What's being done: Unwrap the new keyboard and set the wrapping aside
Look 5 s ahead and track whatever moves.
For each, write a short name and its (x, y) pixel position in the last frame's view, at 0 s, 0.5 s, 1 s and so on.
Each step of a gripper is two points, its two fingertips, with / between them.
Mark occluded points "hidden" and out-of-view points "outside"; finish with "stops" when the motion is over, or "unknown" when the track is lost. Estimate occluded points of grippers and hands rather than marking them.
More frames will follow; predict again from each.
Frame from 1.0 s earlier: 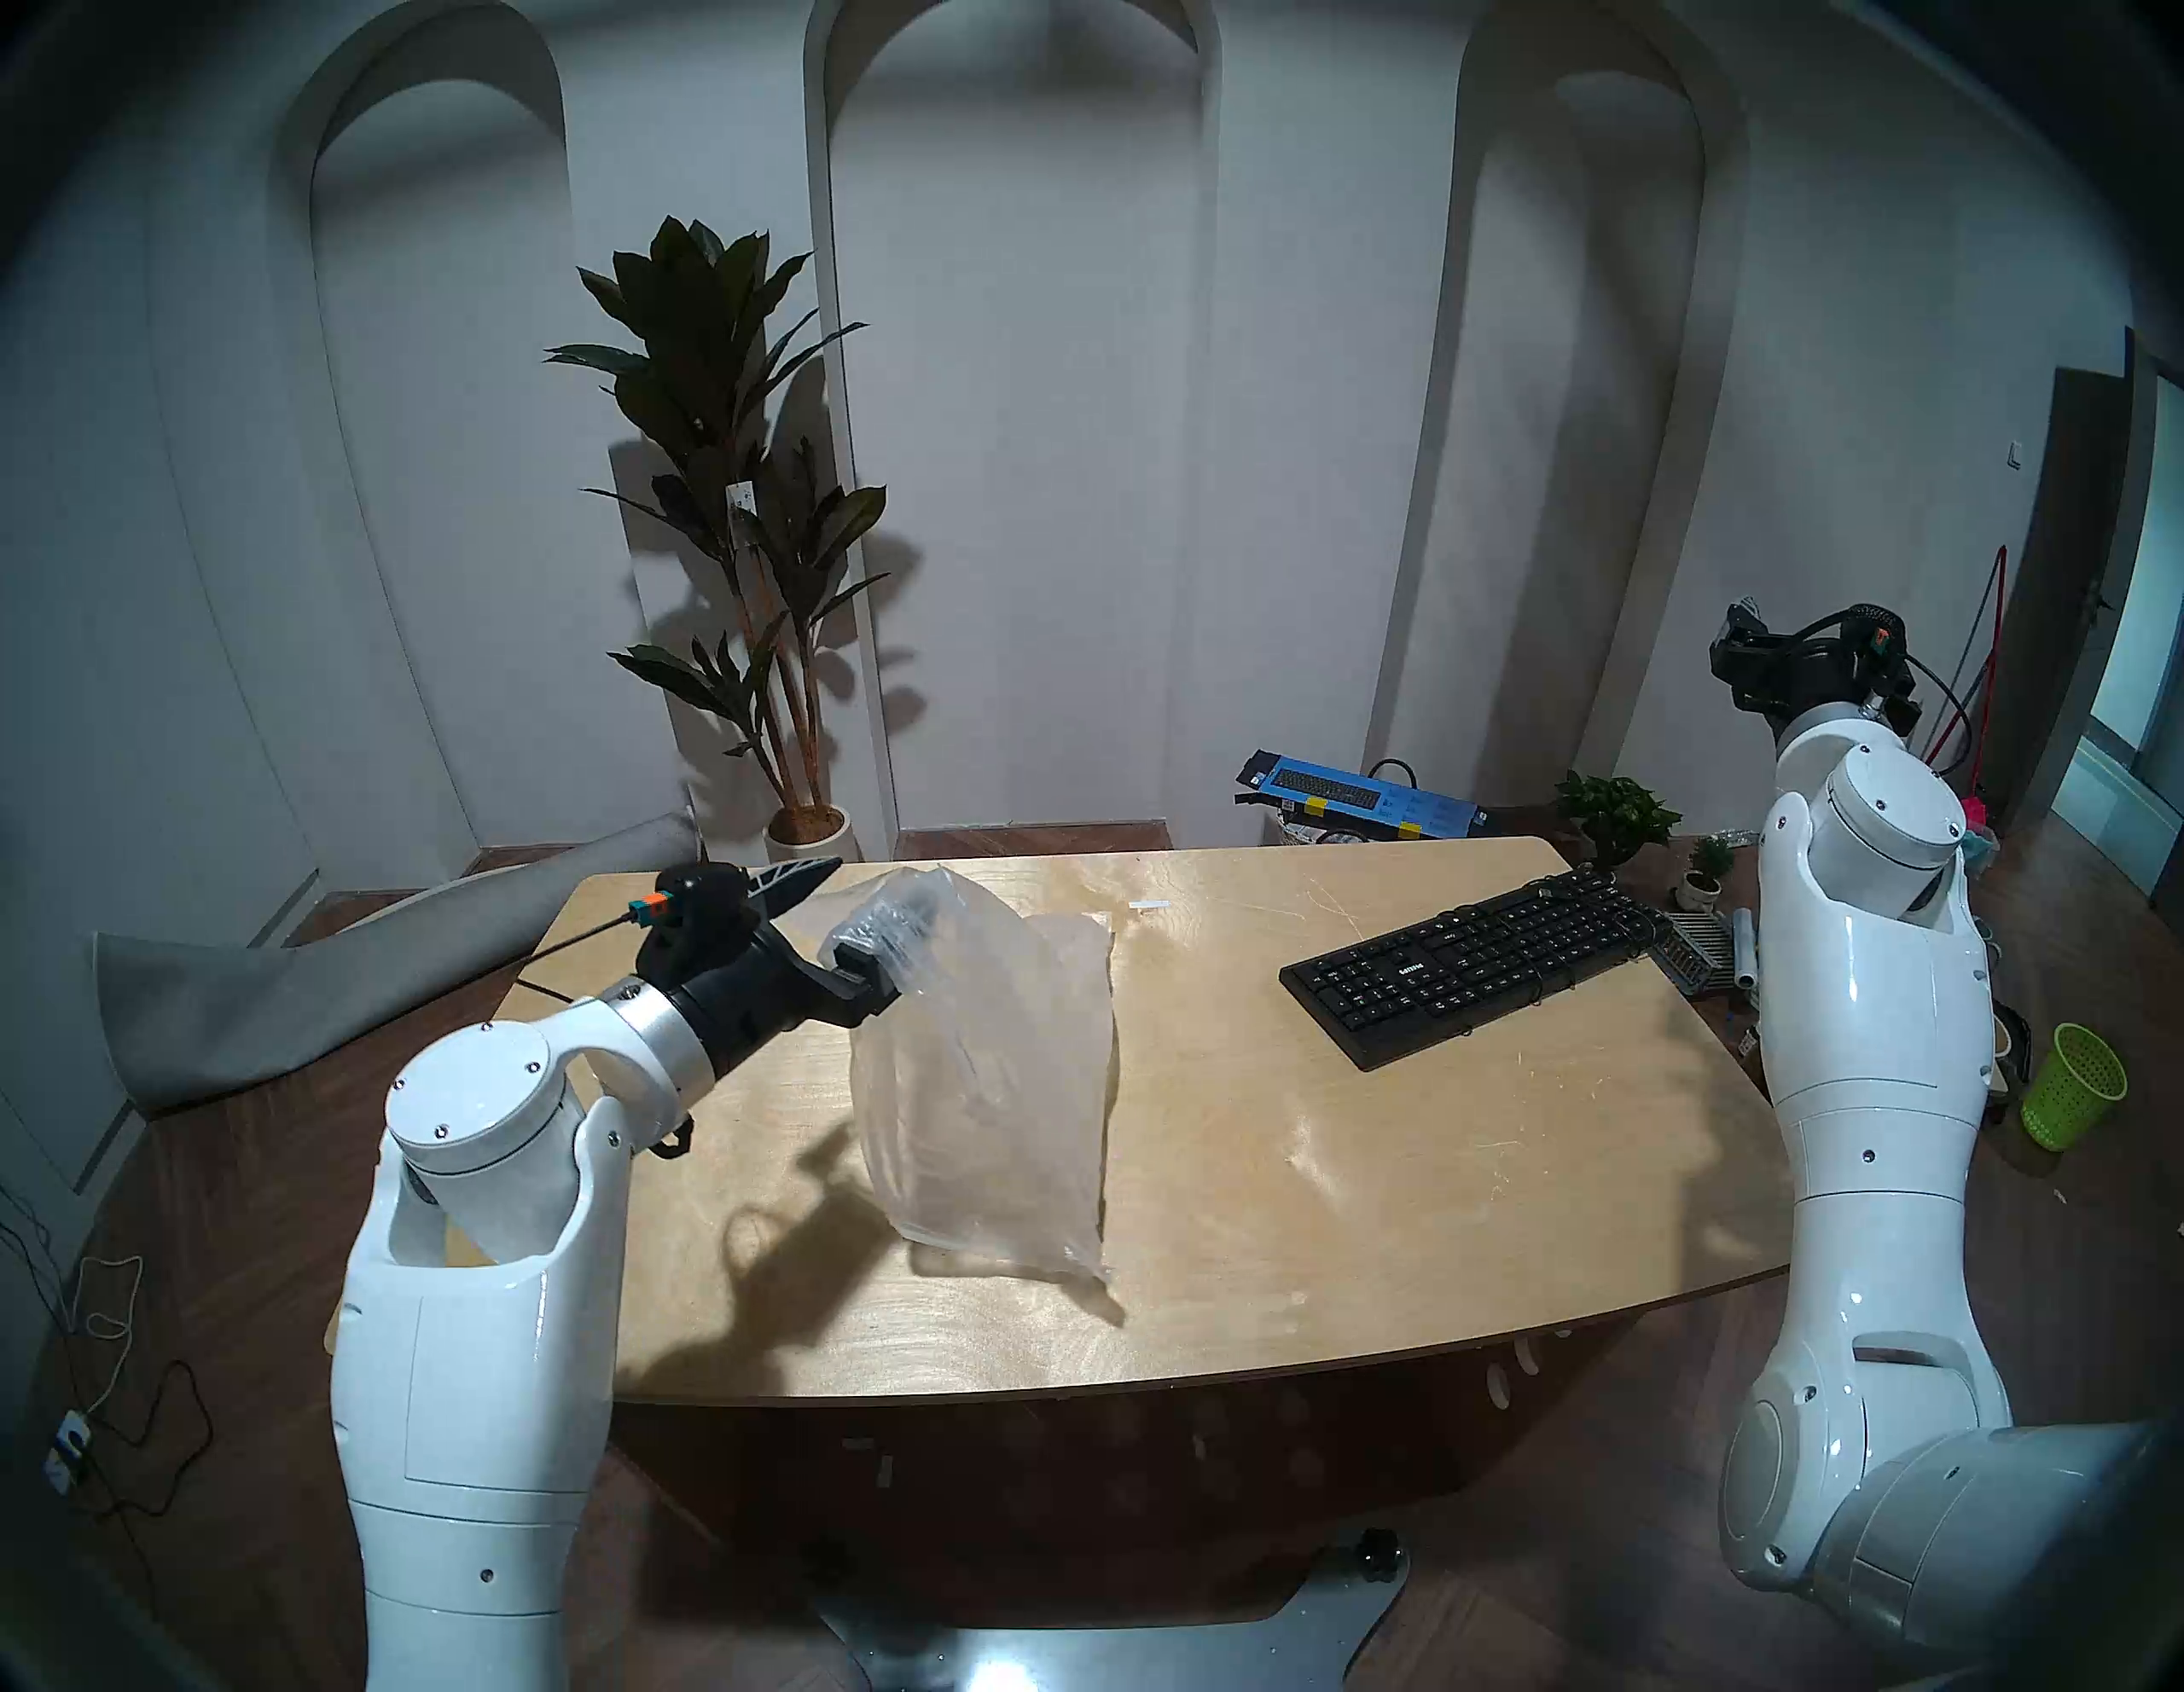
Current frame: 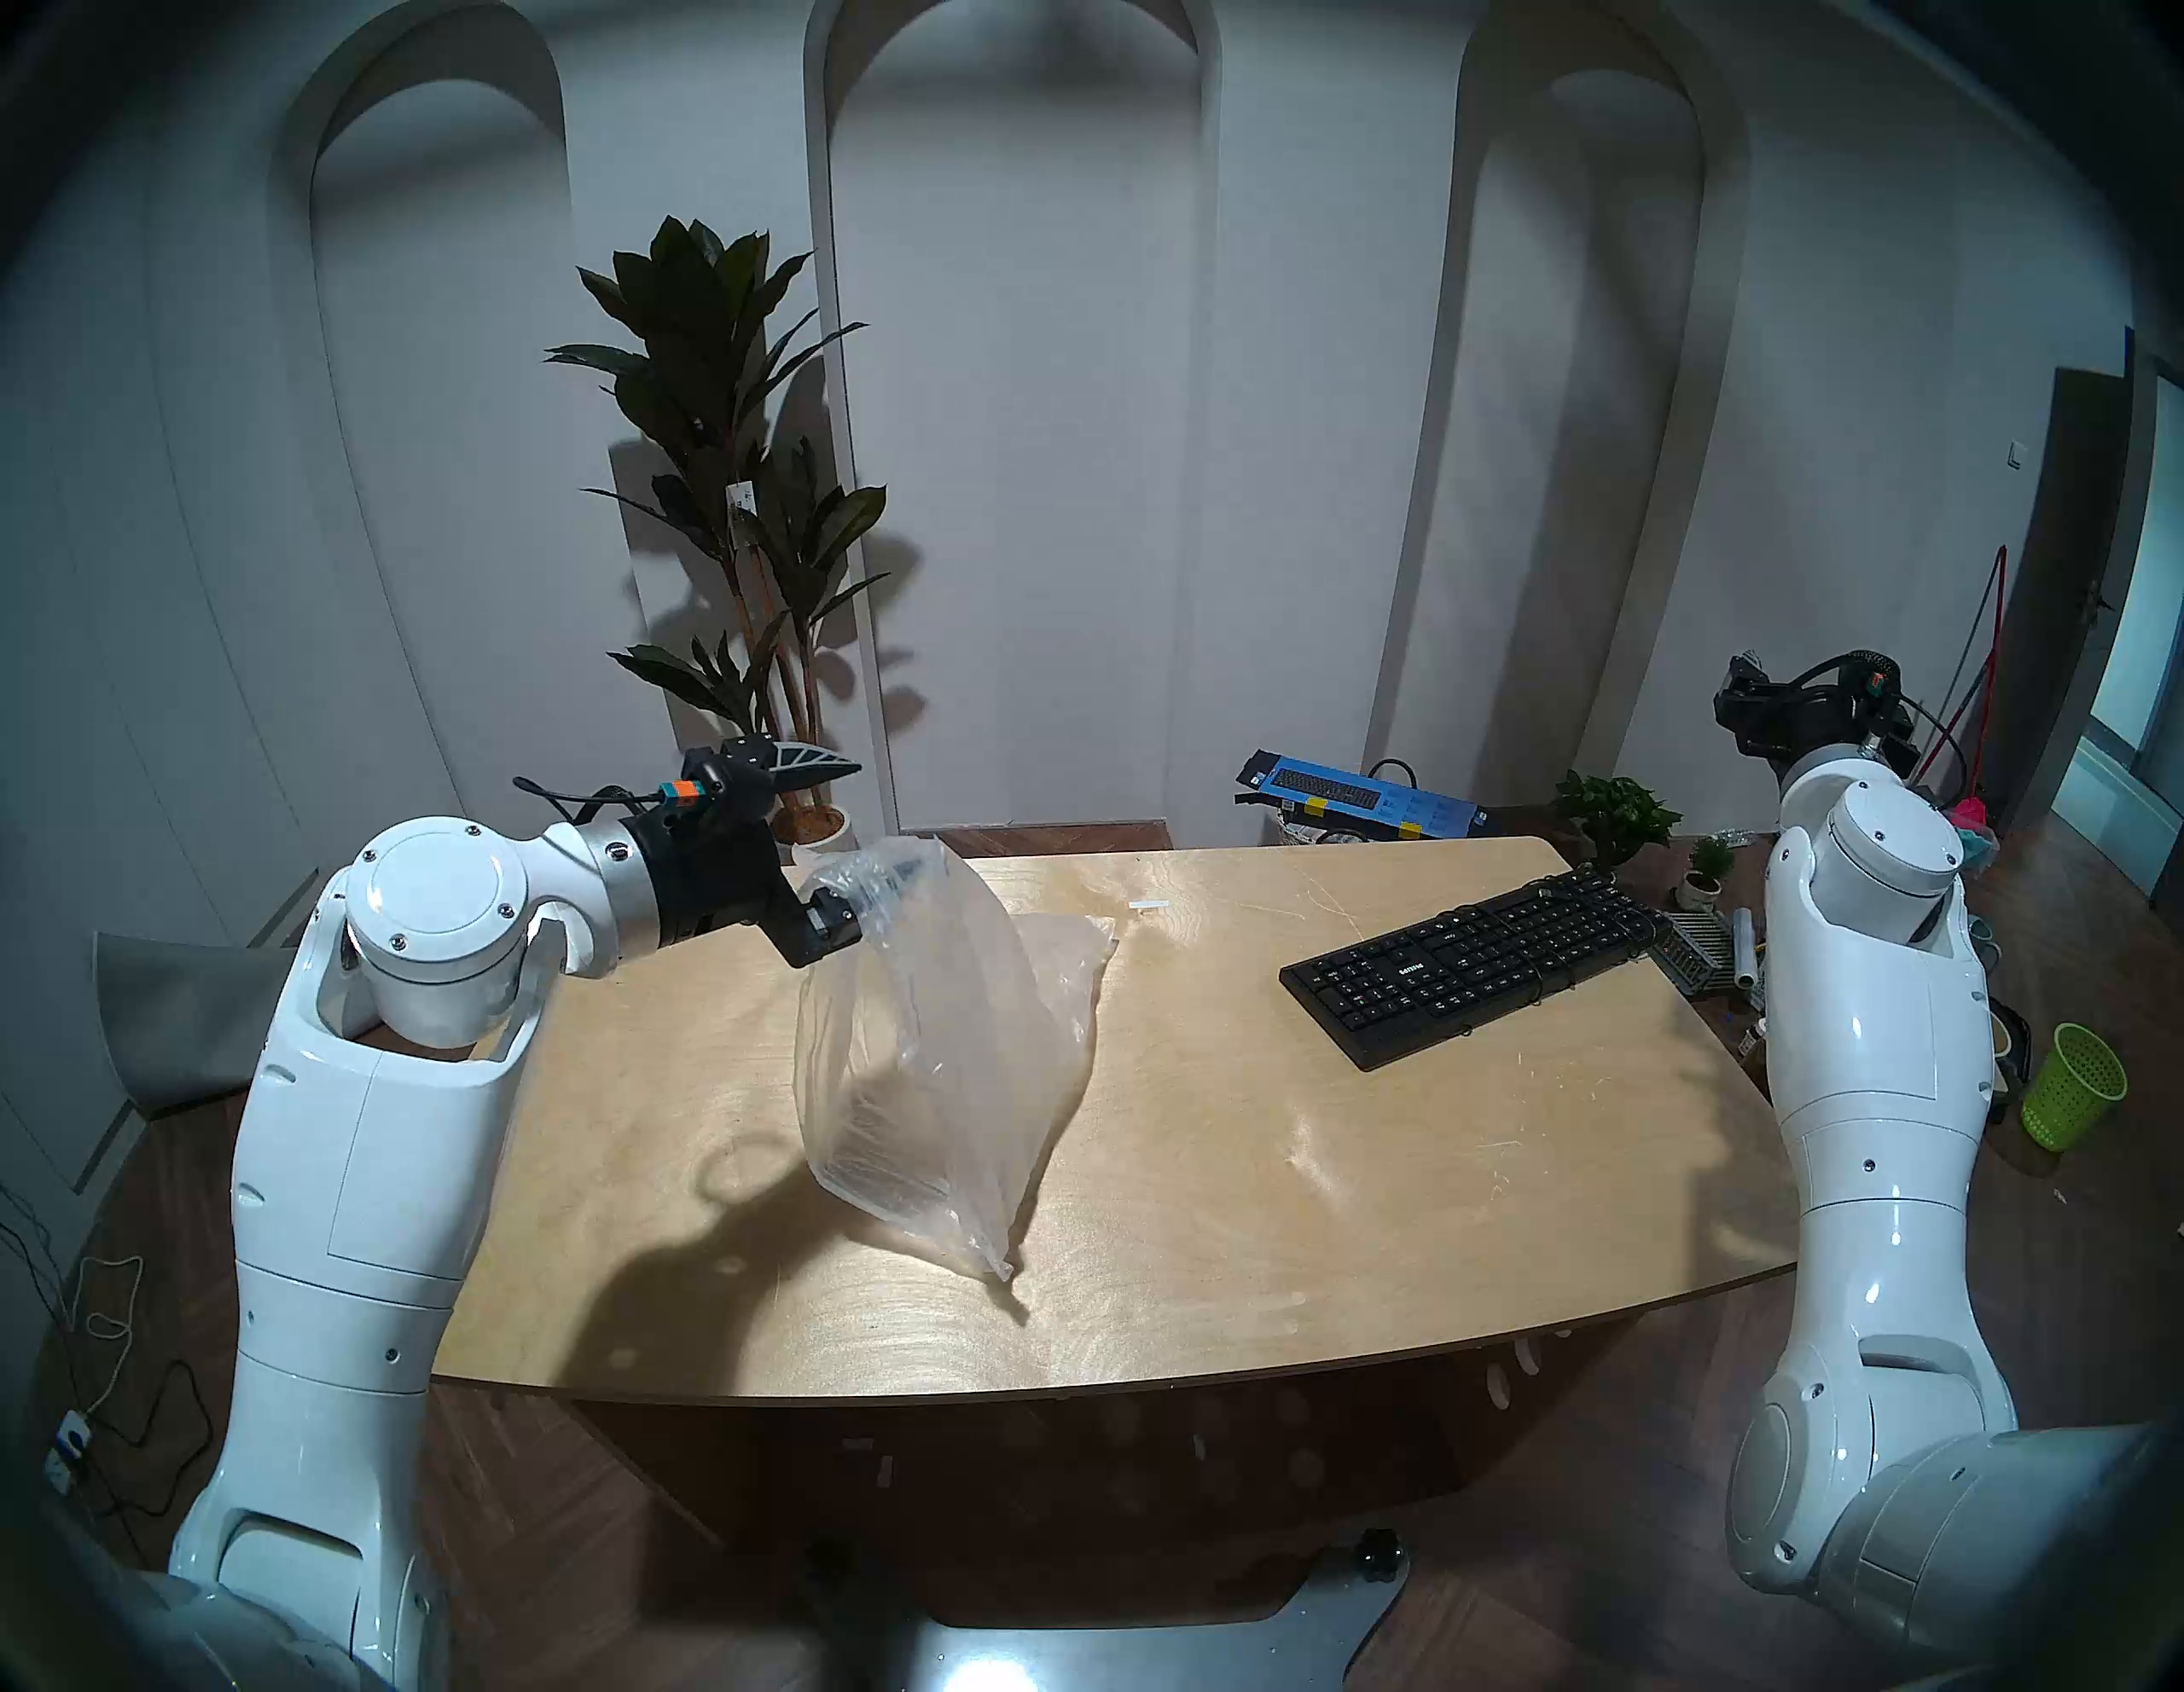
clear plastic bag: (949, 1057) (956, 1052) (951, 1051) (901, 1067) (856, 1060) (787, 1074) (756, 1088) stops
robot's left gripper: (871, 787)/(907, 841) (891, 877)/(899, 914) (844, 958)/(822, 1064) (766, 980)/(705, 1072) (739, 907)/(668, 983) (627, 996)/(544, 1050) (495, 989)/(399, 1026) (650, 795)/(571, 850) (789, 477)/(749, 578) (759, 566)/(696, 643) (635, 642)/(542, 685)
robot's right gripper: (1854, 677)/(1761, 649) (1866, 710)/(1774, 683) (1863, 746)/(1772, 720) (1846, 763)/(1756, 737) (1846, 763)/(1757, 736) (1858, 789)/(1773, 758) (1862, 802)/(1779, 770) (1865, 807)/(1783, 774) (1790, 782)/(1708, 753) (1562, 697)/(1478, 683) (1333, 609)/(1244, 612)

